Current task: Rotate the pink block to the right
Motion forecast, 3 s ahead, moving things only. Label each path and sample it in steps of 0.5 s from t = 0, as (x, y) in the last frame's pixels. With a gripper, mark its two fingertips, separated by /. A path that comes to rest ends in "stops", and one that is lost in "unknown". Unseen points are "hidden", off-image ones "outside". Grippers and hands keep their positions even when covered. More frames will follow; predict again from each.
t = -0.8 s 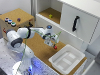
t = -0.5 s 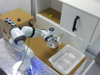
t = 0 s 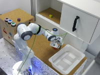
pinkish-red block: (55, 48) (55, 48) (55, 47) (54, 46) (51, 45) (50, 46) (50, 46)
gripper: (60, 45)/(55, 44) (58, 46)/(55, 45) (57, 46)/(56, 45) (56, 45)/(55, 44) (52, 44)/(53, 43) (50, 46)/(51, 45) (49, 46)/(52, 43)

